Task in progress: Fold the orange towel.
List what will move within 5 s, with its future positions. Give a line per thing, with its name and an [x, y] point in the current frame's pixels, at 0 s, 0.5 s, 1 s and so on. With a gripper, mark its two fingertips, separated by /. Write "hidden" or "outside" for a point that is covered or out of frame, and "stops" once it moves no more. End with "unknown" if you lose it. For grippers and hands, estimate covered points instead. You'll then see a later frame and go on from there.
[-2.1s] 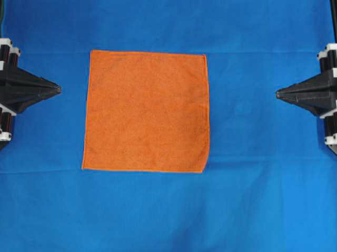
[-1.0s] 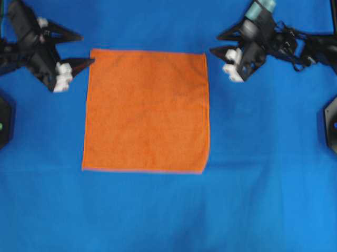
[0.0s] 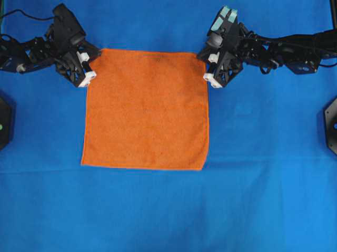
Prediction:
orange towel: [147, 110] [147, 108] [147, 109] [146, 120] [146, 134] [146, 135] [147, 138] [147, 139] [147, 139] [146, 138] [146, 135]
robot's left gripper: [99, 53]/[100, 54] [99, 54]/[100, 56] [93, 53]/[94, 55] [91, 101]/[91, 103] [87, 148]/[87, 150] [91, 155]/[90, 158] [92, 144]/[88, 173] [94, 94]/[96, 120] [91, 98]/[95, 121] [90, 107]/[91, 114] [90, 108]/[90, 111]
robot's right gripper: [198, 60]/[202, 53] [197, 55]/[201, 47] [197, 53]/[201, 45] [200, 99]/[202, 90] [204, 145]/[205, 135] [203, 150]/[204, 141] [201, 161]/[204, 132] [198, 112]/[207, 86] [197, 119]/[205, 94] [199, 119]/[201, 110] [199, 118]/[202, 109]

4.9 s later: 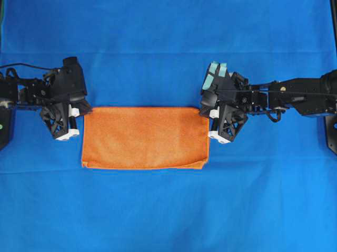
orange towel: [146, 138] [149, 121] [158, 107] [167, 93] [177, 94] [213, 96] [204, 100] [186, 103] [180, 102] [174, 103] [171, 103]
robot's left gripper: [90, 109]/[90, 112] [87, 103]/[88, 106] [84, 103]/[84, 106] [126, 135]/[125, 138] [168, 148]/[167, 151] [224, 154]/[223, 158] [207, 156]/[206, 159] [171, 156]/[170, 159] [173, 140]/[170, 167] [167, 126]/[162, 158] [125, 81]/[125, 113]
robot's right gripper: [199, 119]/[201, 110] [207, 109]/[209, 99] [207, 105]/[209, 95] [189, 44]/[193, 34] [169, 26]/[173, 16] [206, 30]/[211, 20] [193, 36]/[197, 26] [171, 41]/[174, 31] [167, 50]/[172, 29] [170, 51]/[177, 20] [210, 82]/[215, 49]

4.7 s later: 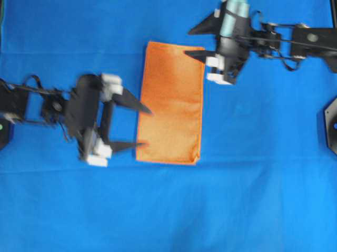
orange towel: [171, 103] [171, 103] [171, 103] [171, 103] [171, 103] [171, 103] [172, 102] [172, 102] [172, 105] [173, 108] [172, 114]
robot's left gripper: [153, 113]/[147, 146] [107, 72]/[109, 103] [101, 72]/[103, 103] [125, 48]/[132, 76] [146, 30]/[156, 52] [150, 39]/[155, 50] [152, 48]/[153, 50] [149, 34]/[150, 36] [150, 33]/[151, 35] [144, 77]/[145, 80] [142, 123]/[142, 125]
robot's right gripper: [183, 59]/[189, 26] [226, 102]/[229, 70] [228, 103]/[230, 72] [204, 65]/[215, 39] [197, 58]/[210, 36] [196, 59]/[204, 44] [197, 57]/[201, 49] [197, 43]/[201, 35] [197, 40]/[202, 32] [197, 85]/[200, 75] [199, 130]/[200, 121]

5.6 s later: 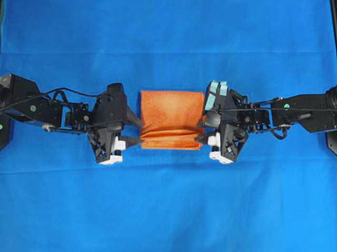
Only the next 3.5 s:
robot's left gripper: [144, 126]/[144, 141] [130, 114]/[130, 141] [76, 91]/[73, 122] [48, 86]/[46, 115] stops
robot's right gripper: [194, 146]/[199, 122] [200, 141]/[203, 109] [246, 121]/[246, 84] [277, 112]/[281, 79] stops

